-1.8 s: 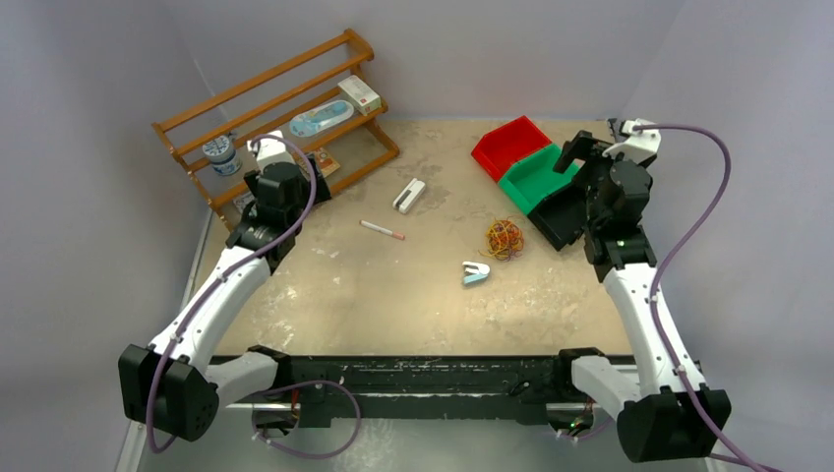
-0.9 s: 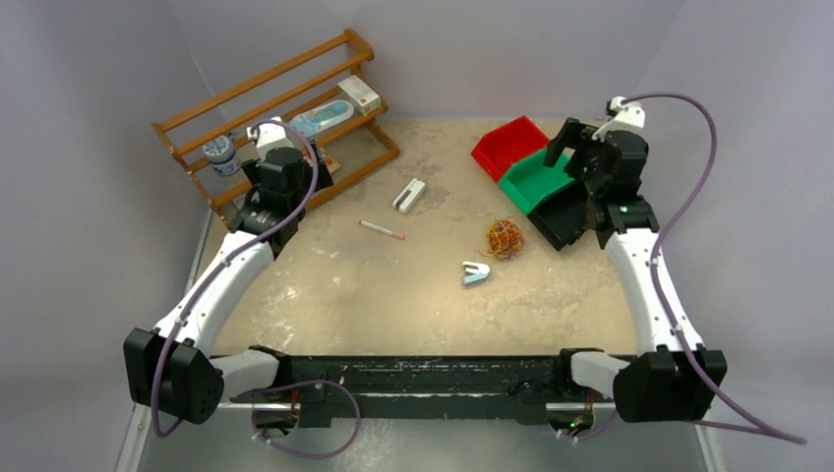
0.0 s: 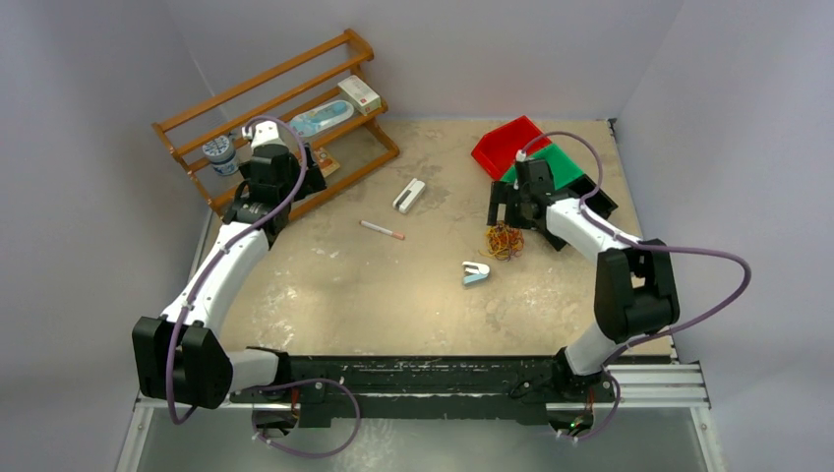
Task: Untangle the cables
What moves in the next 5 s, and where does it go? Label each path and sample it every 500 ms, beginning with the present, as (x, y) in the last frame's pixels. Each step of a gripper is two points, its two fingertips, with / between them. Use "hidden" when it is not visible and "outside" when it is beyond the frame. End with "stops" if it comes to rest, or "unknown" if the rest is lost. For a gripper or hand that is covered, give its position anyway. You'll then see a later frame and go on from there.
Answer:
tangled orange cable bundle: (504, 239) (502, 241) (445, 239) (420, 260) stops
yellow cable: (504, 239) (502, 242) (445, 240) (420, 261) stops
robot's left gripper: (278, 186)/(317, 173) (278, 186)/(316, 173) (277, 187)/(313, 173) (291, 188)/(325, 172) (311, 213)/(340, 197) (326, 215)/(356, 199) (378, 247)/(401, 240) (387, 248)/(397, 243) (389, 253)/(399, 247) (392, 259)/(404, 252) (400, 248)/(401, 247)
robot's right gripper: (491, 222)/(526, 225) (484, 241)/(514, 242) (434, 233)/(452, 228) (407, 271)/(426, 252) (408, 244)/(435, 224) (422, 229)/(454, 222) (424, 232)/(450, 228) (427, 235)/(450, 231) stops

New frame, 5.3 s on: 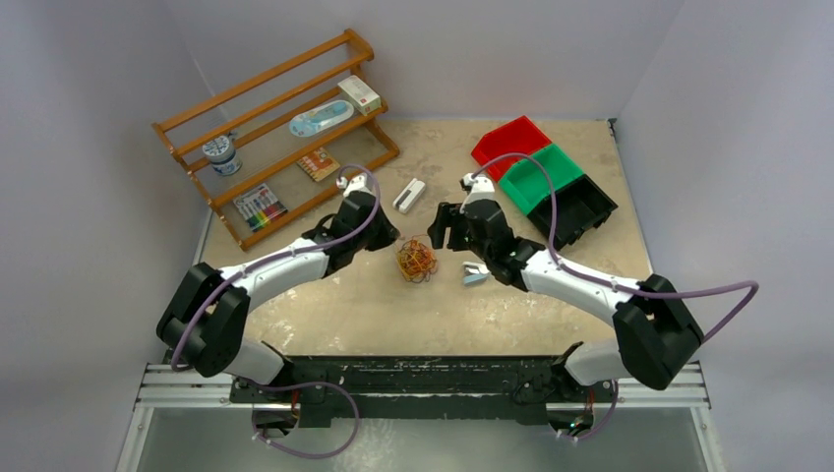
yellow cable: (414, 261) (411, 249) (408, 239) (408, 234) (410, 195) (407, 129) (396, 96) (388, 77) (387, 80) (384, 95) (389, 114)
robot's left gripper: (397, 233)/(398, 233) (404, 206)/(405, 206) (415, 192)/(416, 192) (417, 184)/(419, 185) (421, 160)/(423, 161) (408, 86)/(409, 86) (390, 22)/(392, 22) outside outside outside (350, 78)/(352, 78)
robot's right gripper: (430, 229)/(456, 227) (422, 221)/(450, 216) (409, 222)/(433, 209) (415, 217)/(439, 203) (399, 218)/(418, 201) (395, 226)/(407, 215) (401, 244)/(414, 234) (409, 251)/(426, 239) (401, 237)/(420, 215) (393, 234)/(398, 226) (412, 204)/(412, 204)

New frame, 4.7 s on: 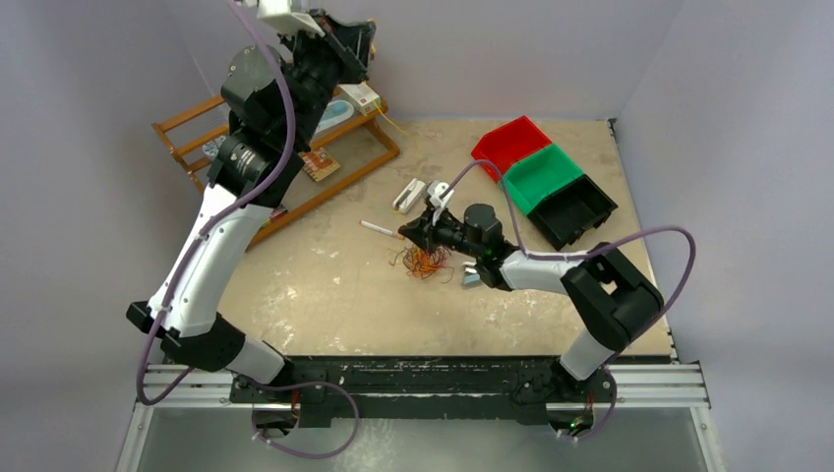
yellow cable: (382, 107) (396, 120) (409, 133) (423, 146) (447, 126) (478, 150) (488, 146) (496, 141) (505, 136) (510, 137) (512, 141)
robot's left gripper: (370, 22)/(372, 22) (353, 121)/(355, 121) (358, 150)/(360, 150) (364, 153)/(365, 153) (383, 162)/(385, 162) (414, 173)/(416, 173) (459, 169)/(460, 170) (489, 141)/(490, 141) (481, 134)/(482, 134) (495, 135)/(496, 135) (494, 146)/(506, 145)
robot's right gripper: (399, 228)/(399, 228) (423, 184)/(423, 183) (428, 146)/(428, 146) (439, 128)/(440, 127) (477, 83)/(477, 83) (486, 99)/(487, 99) (520, 112)/(520, 112) (525, 94)/(525, 94) (521, 76)/(521, 76) (512, 100)/(512, 100) (515, 100)/(515, 100)

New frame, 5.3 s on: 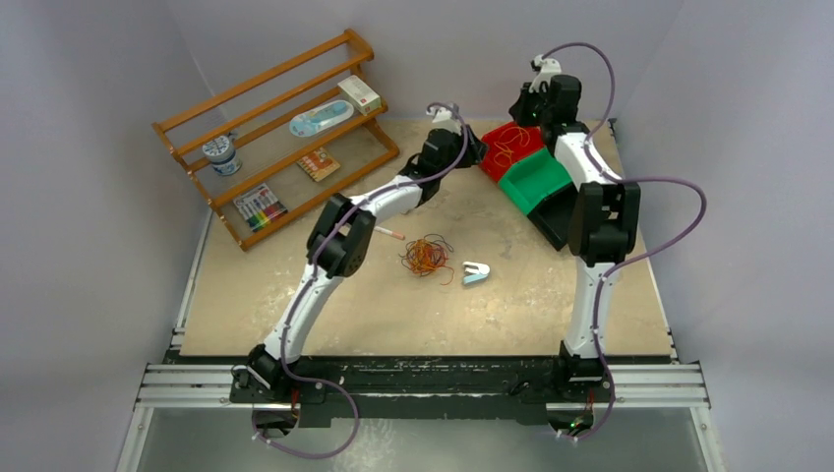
yellow cable: (509, 146) (507, 152) hidden hidden (455, 203) stops
red bin: (511, 149) (508, 151) (502, 154) (479, 171) (463, 191) stops
green bin: (540, 180) (537, 181) (534, 184) (522, 193) (512, 202) stops
robot's left gripper: (476, 148)/(488, 147) (442, 109)/(454, 106) (412, 129)/(425, 126) (368, 155)/(381, 151) (338, 203)/(353, 198) (353, 216)/(373, 212) (388, 240)/(406, 240) (402, 248)/(419, 249) (412, 248)/(415, 248) (402, 227)/(404, 227) (406, 227)/(408, 228)
robot's right gripper: (511, 110)/(511, 110) (502, 142)/(503, 142) (482, 153)/(488, 151) (460, 174)/(466, 170) (443, 207)/(451, 199) (451, 164)/(473, 152) (452, 203)/(471, 194) (442, 235)/(458, 228) (437, 239)/(451, 231) (445, 227)/(460, 220) (461, 221)/(480, 217)

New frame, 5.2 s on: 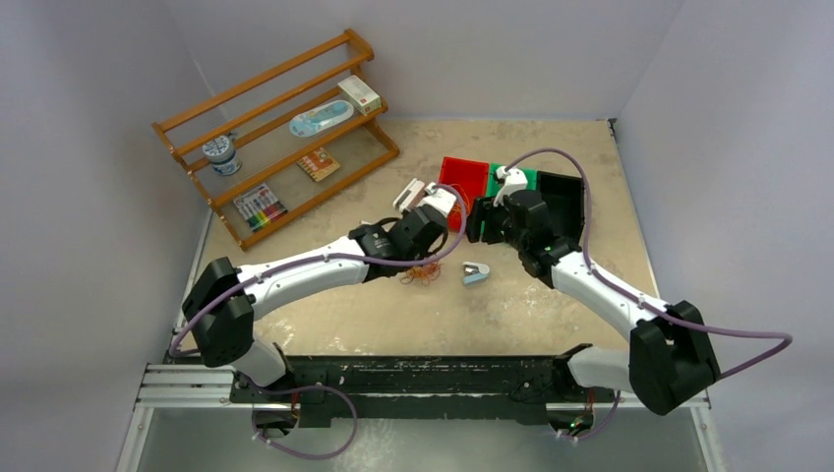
robot's left gripper: (413, 241)/(418, 244) (399, 232)/(415, 237) (394, 250)/(409, 251) (402, 264)/(417, 266) (403, 270)/(411, 271) (403, 269)/(407, 270) (403, 270)/(407, 270) (403, 269)/(407, 270) (403, 269)/(407, 270) (408, 266)/(411, 266) (410, 267)/(413, 267)
robot's right gripper: (463, 223)/(485, 219) (457, 224)/(478, 218) (440, 254)/(456, 244) (429, 266)/(443, 255) (432, 270)/(440, 265) (433, 252)/(447, 243) (423, 264)/(430, 261) (416, 271)/(423, 268) (413, 272)/(419, 270) (417, 255)/(417, 255) (424, 237)/(424, 237)

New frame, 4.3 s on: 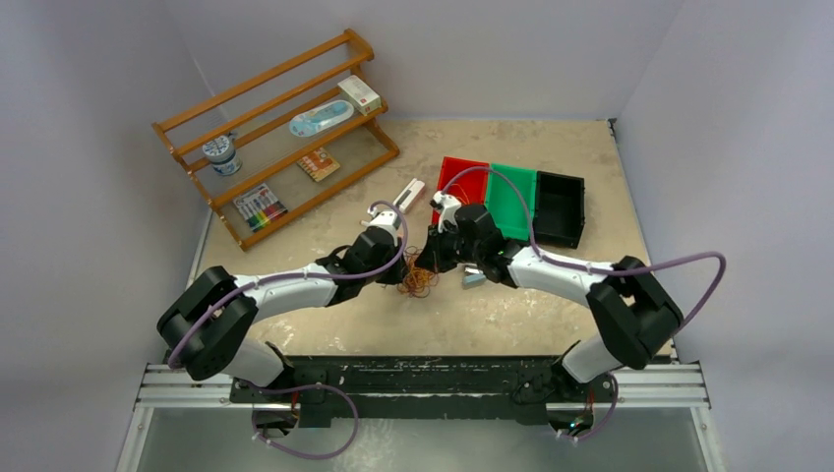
tangled orange cable bundle: (416, 274) (419, 269) (421, 266) (420, 265) (413, 262) (402, 255) (395, 248) (393, 246) (388, 250) (392, 247) (397, 241)
robot's left gripper: (405, 268)/(408, 269) (412, 263)/(416, 263) (409, 268)/(411, 268) (403, 267)/(404, 267) (400, 269)/(401, 269) (387, 260)/(388, 259) (383, 256)/(384, 255) (383, 255)/(385, 254) (371, 253)/(374, 251) (335, 240)/(358, 231) (351, 221)/(376, 220)
robot's right gripper: (416, 262)/(416, 262) (424, 247)/(424, 247) (433, 223)/(433, 223) (458, 175)/(458, 175) (457, 169)/(461, 167) (418, 252)/(428, 245) (393, 271)/(403, 260) (384, 271)/(392, 262) (395, 247)/(395, 247) (394, 215)/(394, 215) (387, 206)/(387, 206)

